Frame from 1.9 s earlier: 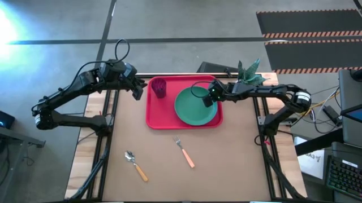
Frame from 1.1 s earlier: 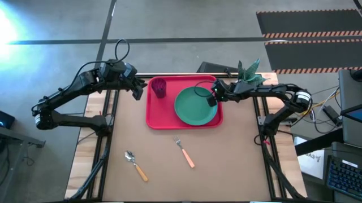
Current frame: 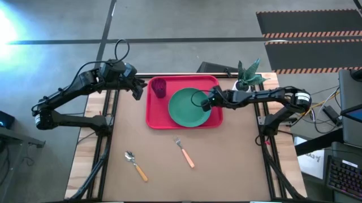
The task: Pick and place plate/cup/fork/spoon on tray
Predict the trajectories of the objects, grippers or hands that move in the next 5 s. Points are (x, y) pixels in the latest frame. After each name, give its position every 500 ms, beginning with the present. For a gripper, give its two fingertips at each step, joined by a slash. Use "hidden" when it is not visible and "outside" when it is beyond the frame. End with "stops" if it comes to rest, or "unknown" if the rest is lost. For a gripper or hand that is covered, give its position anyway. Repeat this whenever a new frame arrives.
green plate: (189, 107) (189, 107) (182, 108) (179, 108) stops
robot's left gripper: (144, 81)/(146, 83) (144, 81)/(146, 83) (144, 81)/(146, 83) (144, 81)/(146, 83) (144, 81)/(146, 83) (144, 81)/(146, 83) (144, 81)/(146, 84) (140, 85)/(141, 88) (135, 84)/(137, 87) stops
robot's right gripper: (209, 99)/(209, 99) (212, 100)/(212, 100) (203, 105)/(203, 105) (204, 101)/(204, 101) (196, 112)/(196, 112) (195, 134)/(195, 134) (193, 142)/(194, 139) (181, 157)/(184, 154) (183, 159)/(186, 155) (185, 155)/(187, 151) (184, 152)/(187, 149)

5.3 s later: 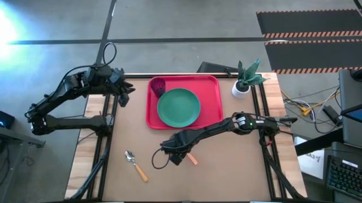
fork with pink handle: (186, 151) (186, 151) (184, 151) hidden (192, 108) (205, 99) (212, 105) (213, 107) stops
robot's right gripper: (182, 153)/(185, 149) (182, 151)/(184, 149) (183, 150)/(183, 149) (181, 133)/(181, 133) (190, 111)/(190, 111) (204, 96)/(205, 96) (212, 102)/(213, 102) (213, 106)/(214, 106) stops

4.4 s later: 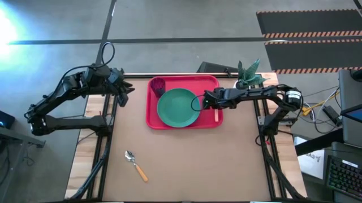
robot's right gripper: (215, 105)/(215, 105) (213, 106)/(213, 106) (213, 106)/(213, 106) (212, 106)/(213, 106) (212, 106)/(213, 106) (211, 106)/(214, 106) (204, 89)/(204, 89) (206, 68)/(206, 68) (198, 75)/(198, 75) (186, 71)/(186, 71) (186, 75)/(186, 75)

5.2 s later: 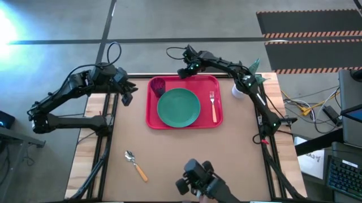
green plate: (179, 108) (176, 113) (174, 119) (172, 123) stops
purple cup: (158, 87) (155, 93) (152, 98) (151, 101) stops
red tray: (184, 102) (182, 108) (180, 113) (178, 117) stops
fork with pink handle: (213, 107) (211, 112) (209, 118) (208, 123) stops
robot's left gripper: (136, 85)/(137, 87) (136, 85)/(137, 87) (136, 85)/(137, 87) (135, 85)/(137, 87) (134, 87)/(136, 89) (134, 96)/(136, 99) (134, 129)/(134, 130) (125, 150)/(125, 150) (119, 155)/(119, 155) (122, 159)/(122, 159) (119, 152)/(119, 153)
robot's right gripper: (187, 75)/(187, 75) (186, 80)/(186, 80) (181, 87)/(181, 87) (182, 92)/(182, 92) (181, 80)/(181, 80) (183, 77)/(183, 77) (183, 81)/(183, 81) (181, 83)/(181, 83) (180, 88)/(180, 88) stops

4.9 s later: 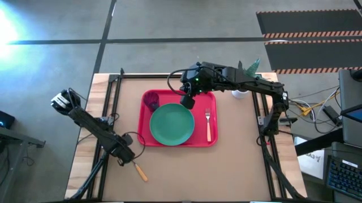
spoon with orange handle: (136, 166) (142, 166) (147, 166) (152, 165) (157, 161) (162, 156) stops
robot's left gripper: (119, 151)/(119, 151) (126, 157)/(126, 157) (148, 160)/(148, 160) (148, 165)/(148, 165) (151, 170)/(151, 170) (165, 162)/(165, 162) (161, 150)/(161, 150) (151, 115)/(151, 115) (139, 100)/(139, 100) (134, 97)/(134, 97) (133, 97)/(133, 97)
robot's right gripper: (181, 89)/(181, 89) (181, 89)/(181, 89) (182, 89)/(182, 89) (182, 89)/(182, 89) (184, 90)/(184, 90) (185, 90)/(185, 90) (185, 91)/(186, 91) (186, 109)/(186, 109) (169, 126)/(169, 126) (164, 141)/(165, 139) (169, 149)/(170, 146)

